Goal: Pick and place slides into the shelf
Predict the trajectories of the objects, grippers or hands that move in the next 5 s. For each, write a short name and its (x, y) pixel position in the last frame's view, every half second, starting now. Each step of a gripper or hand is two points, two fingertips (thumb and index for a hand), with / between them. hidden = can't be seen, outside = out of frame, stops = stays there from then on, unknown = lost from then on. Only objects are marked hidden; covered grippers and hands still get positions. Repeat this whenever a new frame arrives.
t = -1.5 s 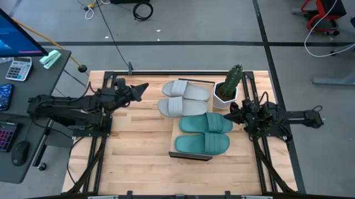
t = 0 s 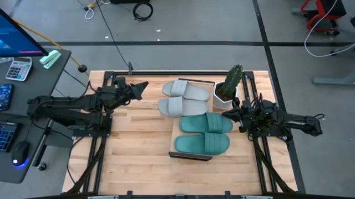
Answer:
robot's left gripper: (148, 82)/(148, 82) (148, 83)/(148, 83) (149, 86)/(149, 86) (150, 87)/(150, 87) (152, 93)/(152, 93) (133, 92)/(133, 92) (122, 95)/(122, 95) (124, 99)/(124, 99) (128, 102)/(128, 103) (120, 100)/(120, 100) (120, 100)/(120, 100)

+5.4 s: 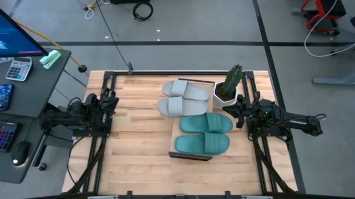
robot's left gripper: (118, 99)/(118, 99) (133, 108)/(132, 108) (138, 114)/(138, 115) stops

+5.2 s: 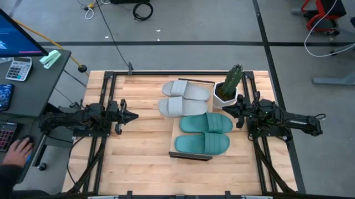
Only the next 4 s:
human hand: (10, 149)/(19, 140) (10, 148)/(19, 139) (3, 125)/(11, 116) (0, 121)/(5, 112) (0, 143)/(4, 134) (0, 108)/(6, 98) (1, 117)/(7, 107) (4, 155)/(14, 142) (9, 151)/(17, 142)

